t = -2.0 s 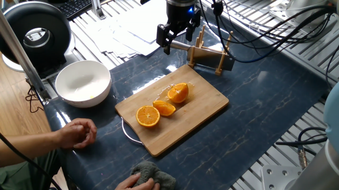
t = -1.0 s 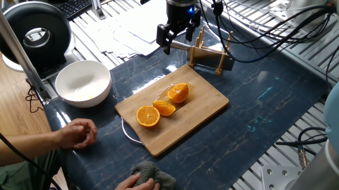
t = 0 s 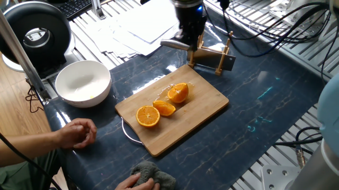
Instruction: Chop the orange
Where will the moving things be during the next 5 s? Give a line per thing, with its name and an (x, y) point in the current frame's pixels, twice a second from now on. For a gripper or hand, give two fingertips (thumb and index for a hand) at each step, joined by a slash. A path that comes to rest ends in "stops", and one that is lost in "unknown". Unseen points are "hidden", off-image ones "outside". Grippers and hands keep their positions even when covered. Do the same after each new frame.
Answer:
gripper: (193, 50)/(193, 50) (203, 47)/(203, 47) (202, 48)/(202, 48) (199, 50)/(200, 50) (195, 49)/(196, 47) (195, 46)/(198, 41) (201, 47)/(203, 42) (205, 51)/(206, 47) (203, 54)/(205, 50) (202, 55)/(203, 51) (201, 56)/(202, 53)

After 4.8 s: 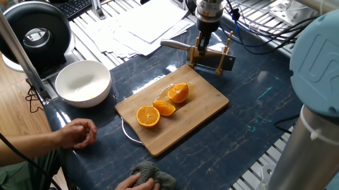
steel cleaver: (203, 55) (207, 51) (211, 47) (214, 46) (204, 54) (187, 64) (182, 65) (180, 64) (182, 60) (185, 57) (185, 56)
human hand on the left: (83, 128)/(93, 130) (83, 128)/(93, 130) (83, 128)/(93, 130) (83, 129)/(93, 130) (83, 129)/(93, 130) (83, 129)/(93, 130) (84, 129)/(94, 131) (84, 130)/(94, 131) (86, 116)/(102, 111) (87, 102)/(111, 90) (84, 102)/(107, 92)
gripper: (201, 56)/(203, 52) (202, 55)/(202, 55) (207, 50)/(207, 50) (217, 38)/(217, 38) (202, 53)/(203, 52) (184, 61)/(185, 61) (177, 62)/(177, 62) (179, 60)/(179, 60) (182, 56)/(182, 56) (183, 54)/(183, 54) (183, 53)/(183, 53)

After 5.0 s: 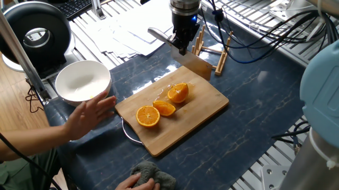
steel cleaver: (185, 56) (185, 58) (184, 67) (182, 77) (180, 79) (179, 80) (178, 81) (178, 81) (180, 81) stops
human hand on the left: (84, 102)/(107, 92) (84, 110)/(107, 100) (84, 114)/(108, 106) (84, 115)/(108, 107) (85, 115)/(109, 108) (85, 115)/(108, 107) (85, 128)/(113, 118) (84, 139)/(117, 128) (83, 128)/(113, 121) (85, 122)/(111, 122) (86, 120)/(110, 123)
gripper: (183, 54)/(183, 53) (182, 52)/(182, 52) (182, 60)/(182, 60) (179, 73)/(179, 73) (178, 76)/(178, 76) (176, 77)/(177, 77) (175, 78)/(175, 78) (175, 78)/(175, 78) (177, 78)/(178, 77) stops

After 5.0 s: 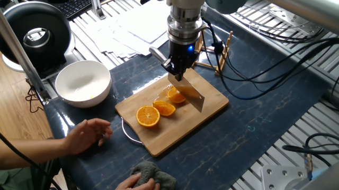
steel cleaver: (181, 83) (181, 83) (181, 84) (181, 85) (181, 86) (181, 87) (180, 83) (179, 81) (179, 80) (181, 76) (186, 69)
gripper: (178, 79)/(179, 79) (178, 79)/(179, 79) (178, 80)/(178, 79) (178, 80)/(178, 80) (177, 81)/(177, 81) (176, 82)/(176, 82) (177, 80)/(177, 80) (176, 78)/(176, 78) (175, 78)/(175, 78) (177, 76)/(177, 76) (180, 67)/(180, 67)

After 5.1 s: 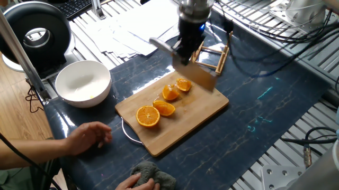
steel cleaver: (188, 67) (208, 46) (215, 34) (211, 39) (208, 44) (206, 49) (205, 52) (206, 54) (207, 55) (209, 56) (211, 57)
orange piece: (171, 92) (171, 92) (171, 92) (172, 93) (166, 94) (149, 97) (145, 99) stops
orange piece: (184, 85) (184, 85) (184, 85) (184, 85) (184, 85) (184, 85) (184, 85) (184, 86) (183, 88) (181, 90) (179, 91)
human hand on the left: (90, 125)/(111, 129) (93, 130)/(113, 136) (111, 100)/(126, 105) (153, 99)/(162, 85) (171, 99)/(178, 75) (154, 101)/(163, 79) (174, 89)/(177, 69) (188, 87)/(189, 66) (179, 108)/(184, 90) (162, 137)/(169, 127) (145, 167)/(154, 163)
gripper: (184, 63)/(185, 63) (207, 44)/(207, 44) (213, 35)/(214, 34) (209, 36)/(209, 36) (206, 43)/(206, 43) (203, 48)/(203, 48) (203, 53)/(205, 49) (202, 58)/(205, 48) (205, 60)/(208, 46) stops

